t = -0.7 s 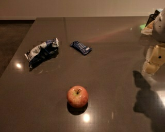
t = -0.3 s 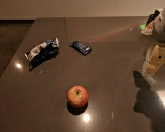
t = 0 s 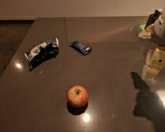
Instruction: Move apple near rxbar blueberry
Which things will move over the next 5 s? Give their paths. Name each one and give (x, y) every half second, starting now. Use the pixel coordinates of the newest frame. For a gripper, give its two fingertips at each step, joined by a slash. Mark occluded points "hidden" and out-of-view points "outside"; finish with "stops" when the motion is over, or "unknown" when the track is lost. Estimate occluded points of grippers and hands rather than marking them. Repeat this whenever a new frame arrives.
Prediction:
red apple: (78, 97) (78, 97) (78, 97) (78, 97) (78, 97) (78, 97) (78, 97) (78, 97) (78, 97) (78, 94) (80, 85)
robot gripper with yellow fingers: (139, 36)/(144, 79) (128, 48)/(136, 92) (114, 57)/(123, 103) (102, 65)/(110, 113) (93, 72)/(101, 122) (86, 74)/(91, 123) (82, 74)/(86, 122) (79, 78)/(81, 117) (75, 82)/(76, 113) (74, 82)/(73, 106) (76, 75)/(74, 97)

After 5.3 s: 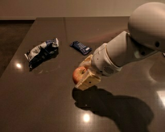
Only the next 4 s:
red apple: (82, 76) (83, 74) (86, 66) (89, 54) (92, 46) (93, 47) (94, 48) stops
robot gripper with yellow fingers: (78, 67)/(76, 87) (80, 66)/(77, 85) (84, 58)/(80, 76) (87, 47)/(83, 63) (90, 40)/(85, 53) (92, 42)/(87, 54) (93, 44)/(88, 54) stops

